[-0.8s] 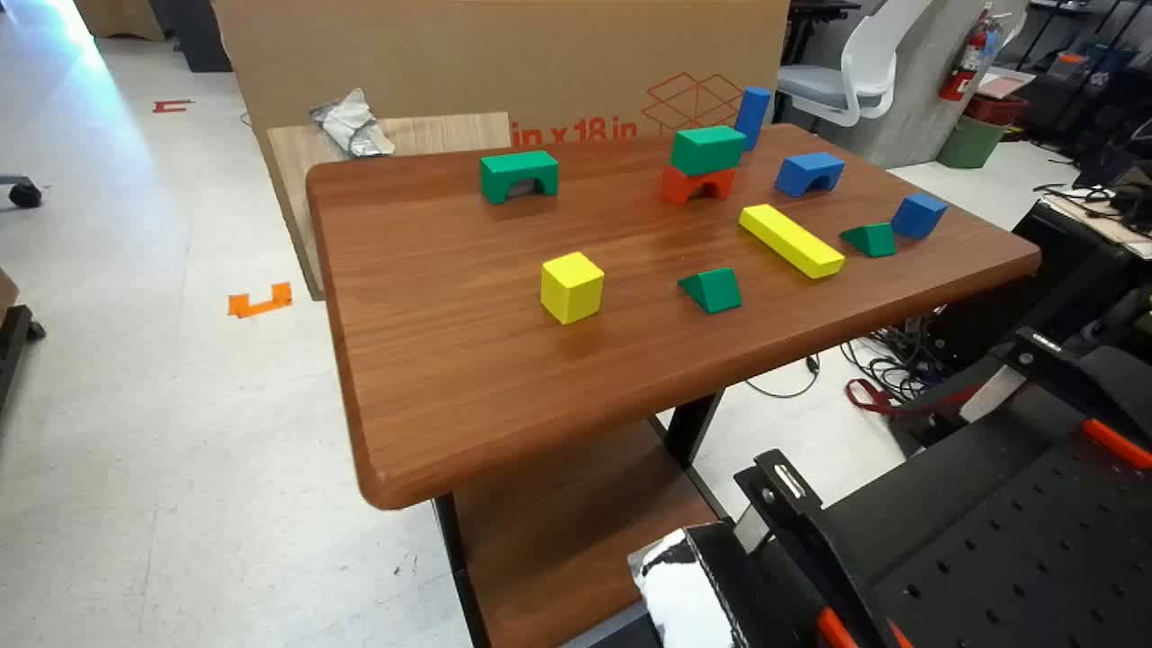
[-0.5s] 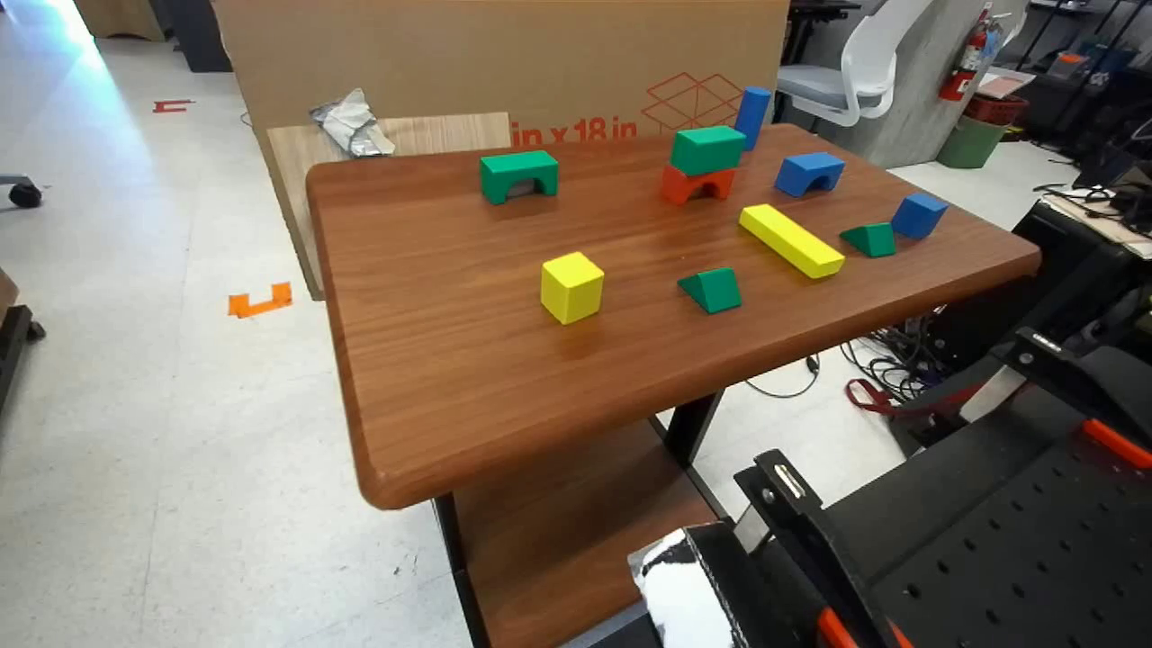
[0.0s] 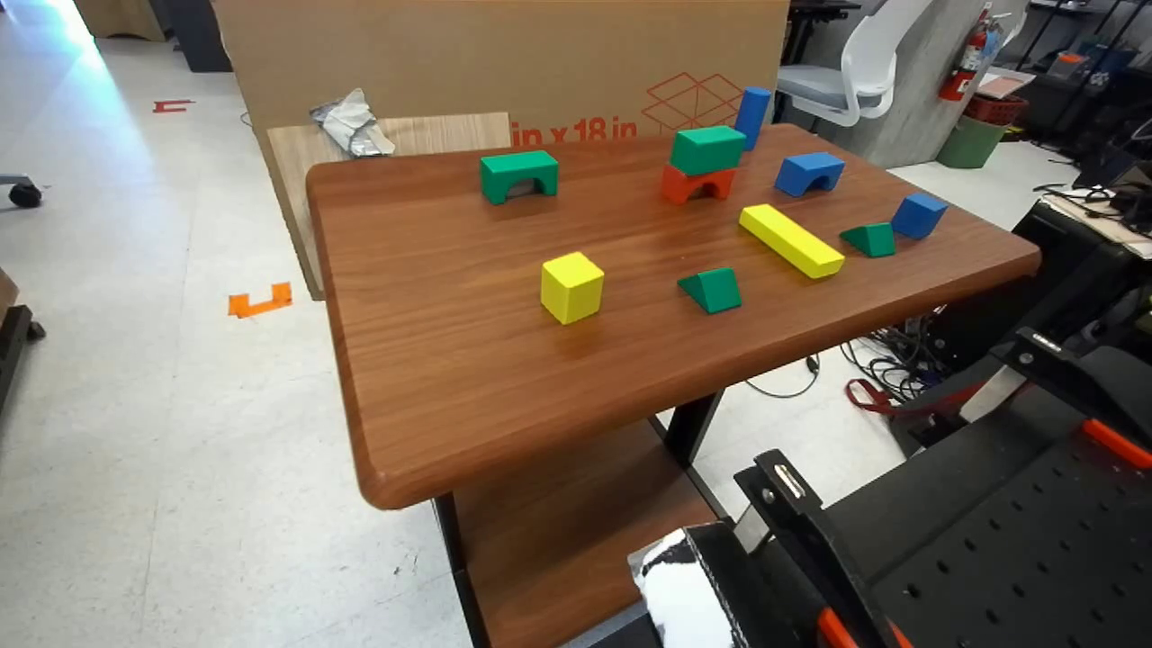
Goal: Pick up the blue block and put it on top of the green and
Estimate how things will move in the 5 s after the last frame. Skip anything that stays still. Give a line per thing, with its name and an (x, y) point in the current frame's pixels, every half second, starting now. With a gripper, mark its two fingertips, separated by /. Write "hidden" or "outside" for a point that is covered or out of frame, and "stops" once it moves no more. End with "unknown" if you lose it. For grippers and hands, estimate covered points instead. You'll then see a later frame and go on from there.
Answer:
gripper: outside outside outside outside outside outside (1020, 24)/(962, 33) (961, 87)/(905, 101) (923, 128)/(869, 144) (889, 149)/(834, 165) (859, 158)/(803, 173)

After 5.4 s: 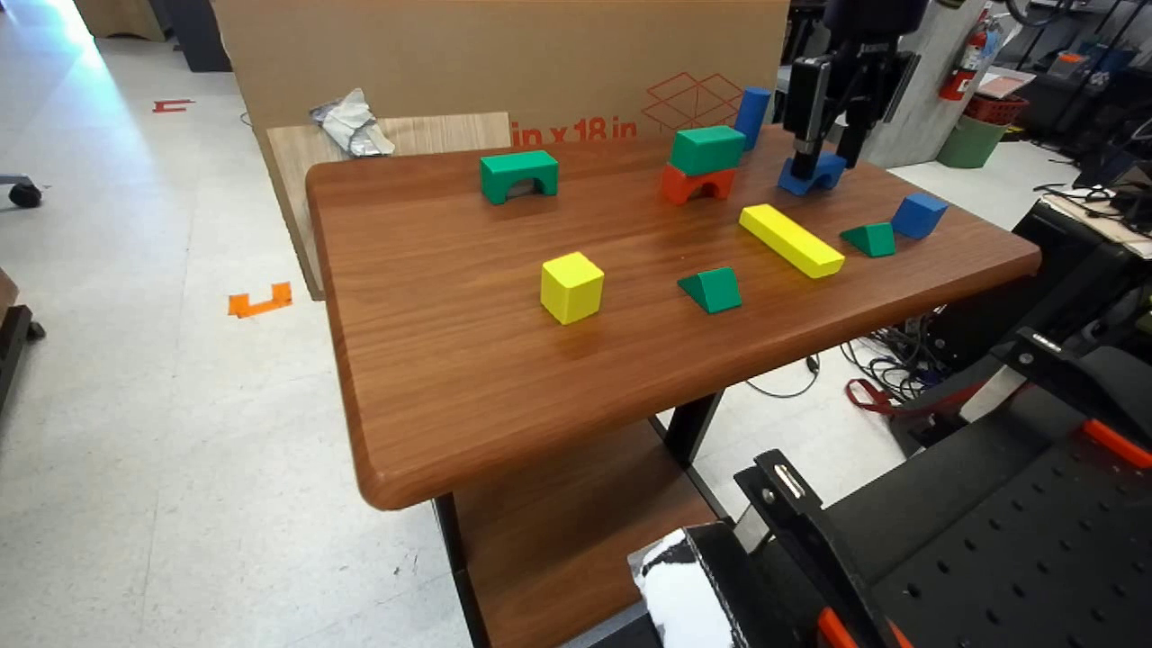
blue arch block: (812, 173) (802, 163) (775, 76) (745, 59) (732, 74) (741, 92) (731, 102) (720, 107) (716, 112) stops
gripper: (843, 168)/(805, 179) (835, 162)/(796, 173) (813, 72)/(765, 70) (778, 60)/(723, 57) (773, 76)/(716, 75) (781, 87)/(724, 92) (769, 98)/(713, 106) (757, 102)/(701, 110) (751, 108)/(696, 116) (747, 108)/(692, 116) (763, 97)/(683, 109)

